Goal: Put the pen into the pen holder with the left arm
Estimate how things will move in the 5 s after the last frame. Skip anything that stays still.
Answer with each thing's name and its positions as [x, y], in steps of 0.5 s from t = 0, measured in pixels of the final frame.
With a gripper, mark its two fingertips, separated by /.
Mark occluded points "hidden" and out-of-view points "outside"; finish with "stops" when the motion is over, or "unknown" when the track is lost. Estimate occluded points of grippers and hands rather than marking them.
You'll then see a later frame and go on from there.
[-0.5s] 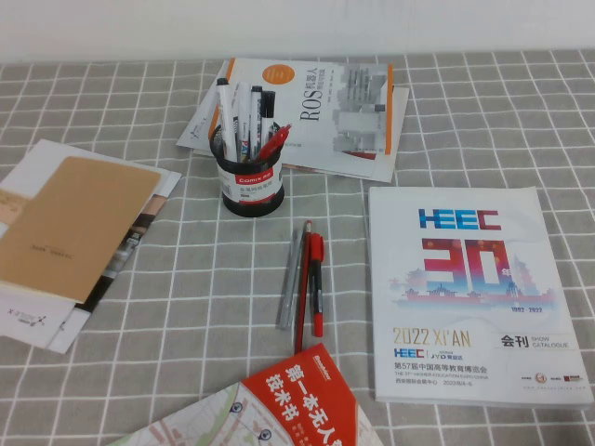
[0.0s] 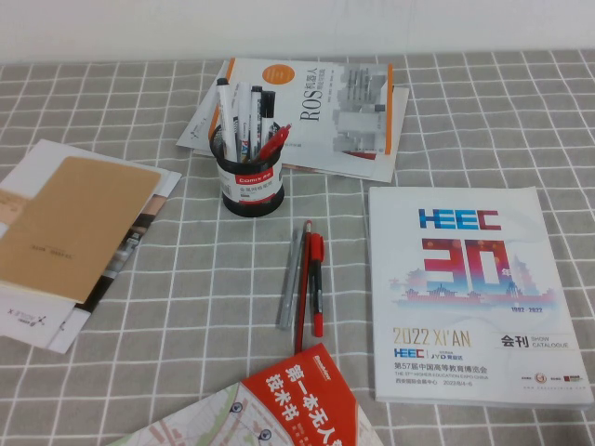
gray pen: [290, 279] [290, 279] [290, 279] [290, 279] [290, 279] [290, 279] [286, 279] [276, 280] [271, 249] [269, 174] [247, 78]
robot's left gripper: outside outside outside [156, 271]/[156, 271] [286, 269]/[286, 269] [300, 266]/[305, 268] [277, 269]/[301, 274] [273, 275]/[287, 279] [267, 280]/[271, 282] [267, 174]/[271, 175] [232, 73]/[237, 73]

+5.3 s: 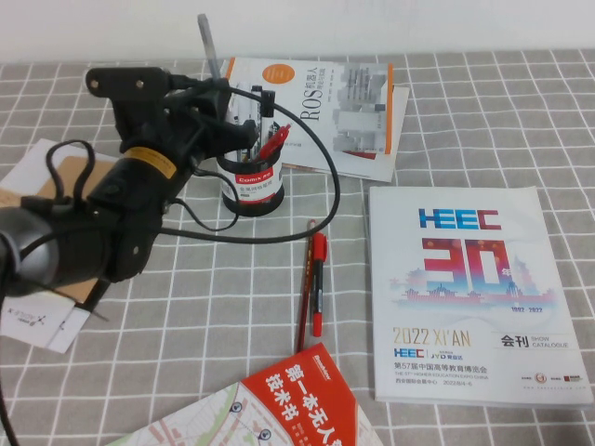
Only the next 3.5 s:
gray pen: [218, 79] [230, 100] [232, 111] [229, 126] [227, 142] [225, 155] stops
robot's left gripper: [219, 88]/[223, 88] [228, 108]/[232, 108] [225, 112]/[237, 114] [203, 92]/[221, 94] [121, 94]/[121, 94] [88, 280]/[88, 280] [82, 266]/[82, 266] outside

